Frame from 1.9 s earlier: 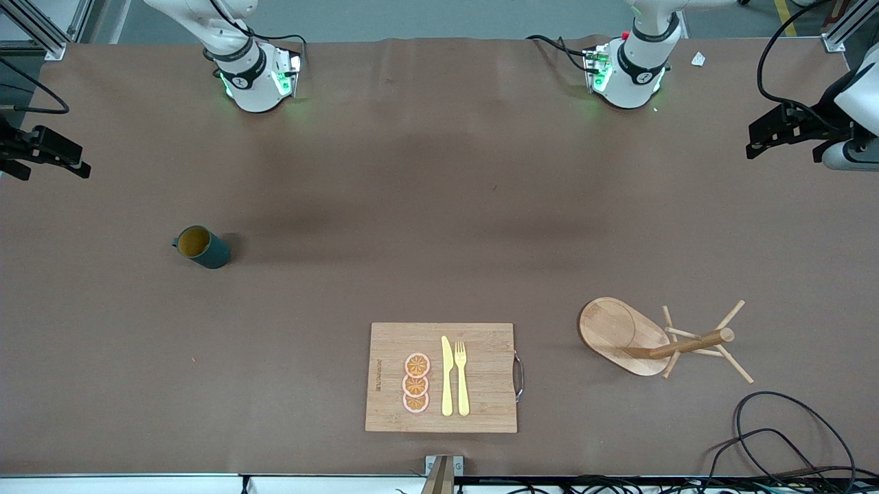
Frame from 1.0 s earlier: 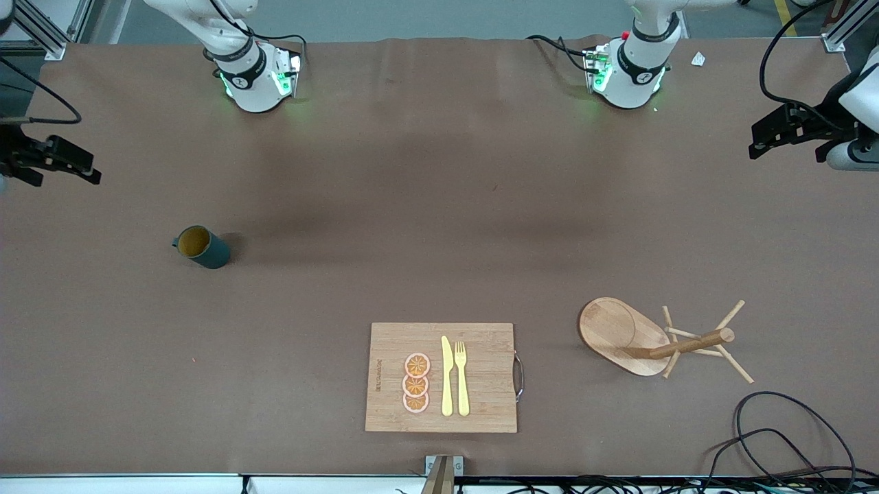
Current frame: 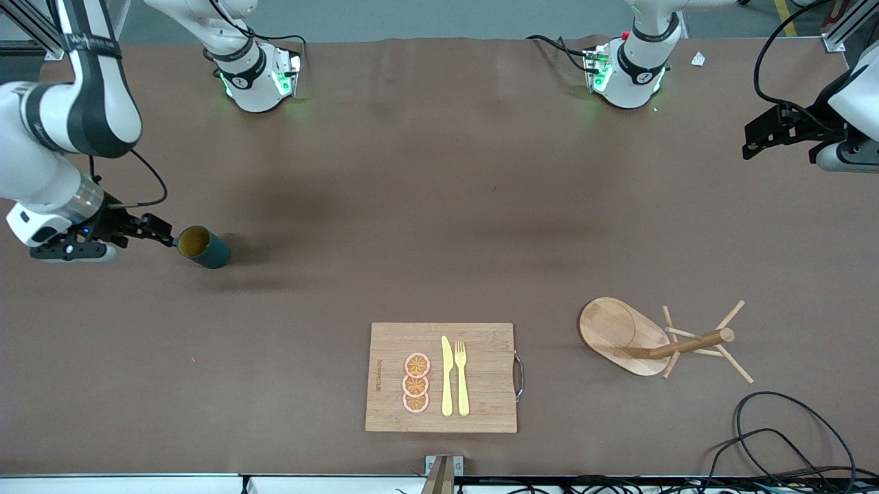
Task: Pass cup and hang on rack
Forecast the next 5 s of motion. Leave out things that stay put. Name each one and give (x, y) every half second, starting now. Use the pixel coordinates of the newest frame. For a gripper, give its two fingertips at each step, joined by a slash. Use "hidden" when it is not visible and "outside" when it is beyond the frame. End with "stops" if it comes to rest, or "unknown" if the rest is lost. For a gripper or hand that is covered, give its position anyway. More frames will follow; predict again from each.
dark teal mug: (203, 247) (203, 247) (203, 247) (203, 247) (203, 247) (203, 247) (211, 245) (261, 235) (334, 224) (394, 224) (440, 230)
robot's right gripper: (126, 243)/(168, 242) (160, 259)/(197, 259) (182, 255)/(218, 257) (192, 246)/(226, 247) (202, 246)/(230, 247) (213, 247)/(222, 248) (217, 248)/(219, 248) (274, 235)/(276, 236) (337, 226)/(339, 227) (422, 226)/(423, 227) (448, 240)/(449, 241)

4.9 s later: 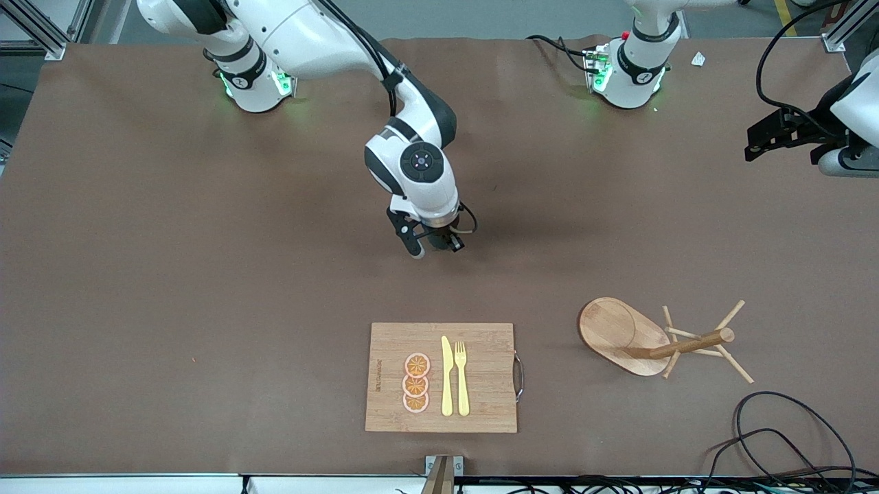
robot's left gripper: (749, 156)/(809, 159) (749, 156)/(810, 159) (745, 156)/(805, 159) (735, 155)/(796, 159) (662, 157)/(720, 158) (618, 161)/(674, 159) (538, 159)/(592, 155) (464, 148)/(507, 136) (440, 145)/(474, 131) (438, 179)/(470, 165) (439, 189)/(468, 178)
robot's right gripper: (448, 238)/(449, 239) (452, 244)/(453, 245) (455, 241)/(456, 243) (451, 231)/(462, 248) (424, 231)/(449, 261) (347, 234)/(388, 252) (214, 204)/(265, 211) (112, 156)/(167, 163) (60, 172)/(115, 176) (46, 178)/(99, 182) (40, 187)/(93, 191)

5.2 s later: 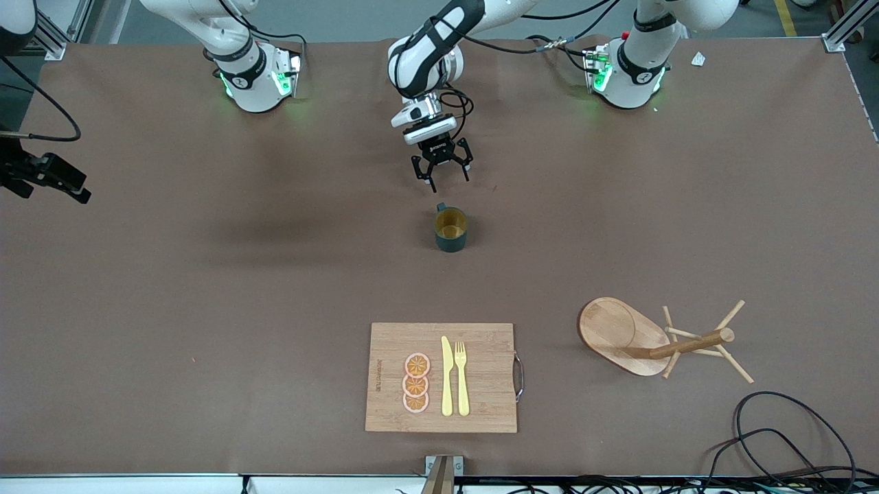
dark teal mug: (450, 229) (450, 229) (451, 229) (452, 230) (452, 236) (443, 242) (451, 253) (487, 270) (535, 287) (571, 301) (603, 311)
robot's left gripper: (436, 191)/(466, 180) (434, 198)/(465, 188) (438, 214)/(469, 205) (440, 221)/(463, 216) (446, 223)/(454, 221) (433, 227)/(441, 226) (430, 236)/(438, 232) (469, 248)/(478, 243) (527, 272)/(535, 265) (565, 288)/(570, 280) (610, 300)/(611, 289)
robot's right gripper: (32, 194)/(85, 199) (28, 200)/(82, 205) (23, 211)/(80, 215) (51, 207)/(105, 210) (57, 203)/(110, 206) (75, 205)/(128, 205) (86, 204)/(140, 203) (82, 202)/(136, 201) (67, 184)/(122, 184) stops

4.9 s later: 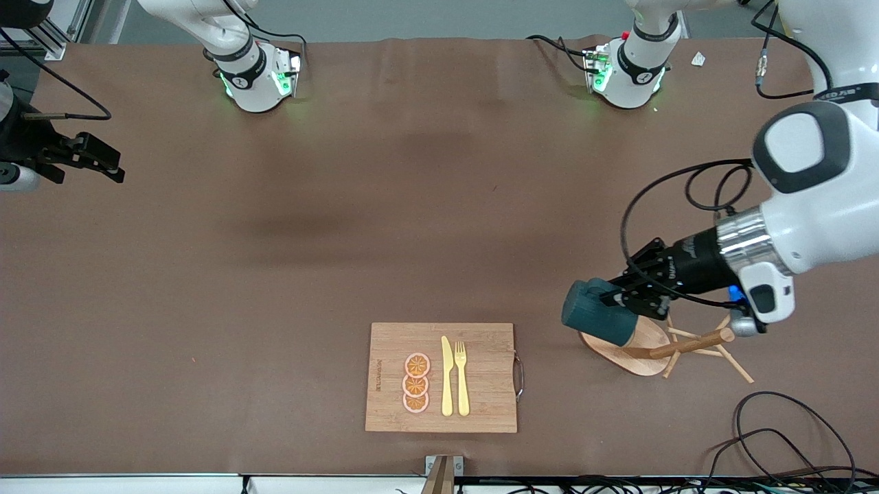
dark teal mug: (600, 312) (623, 308) (638, 314) (654, 319) (668, 323) (668, 325) (668, 325) (670, 332) (669, 346) stops
robot's left gripper: (604, 300)/(605, 290) (632, 302)/(632, 291) (645, 311)/(644, 300) (664, 317)/(662, 306) (681, 320)/(679, 309) (677, 322)/(675, 311) (677, 323)/(675, 313) (687, 326)/(685, 315) (691, 333)/(686, 309) (682, 338)/(677, 292) (627, 294)/(647, 257)
robot's right gripper: (65, 178)/(120, 177) (66, 177)/(121, 176) (60, 176)/(116, 175) (57, 176)/(114, 174) (36, 173)/(95, 173) (42, 173)/(100, 172) (62, 172)/(120, 169) (65, 168)/(122, 166) stops

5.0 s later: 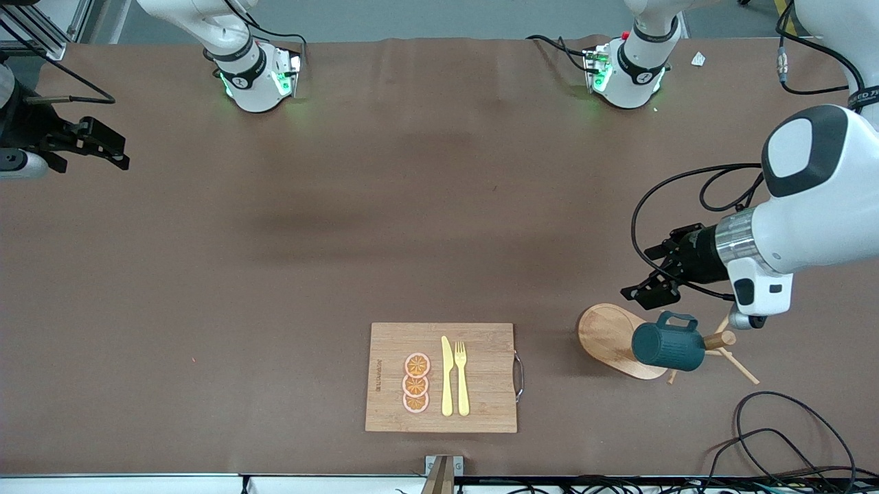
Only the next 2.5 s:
robot's left gripper: (626, 294)/(647, 257) (658, 260)/(697, 237) (719, 207)/(776, 201) (735, 162)/(795, 159) (729, 149)/(787, 147) (733, 140)/(790, 137)

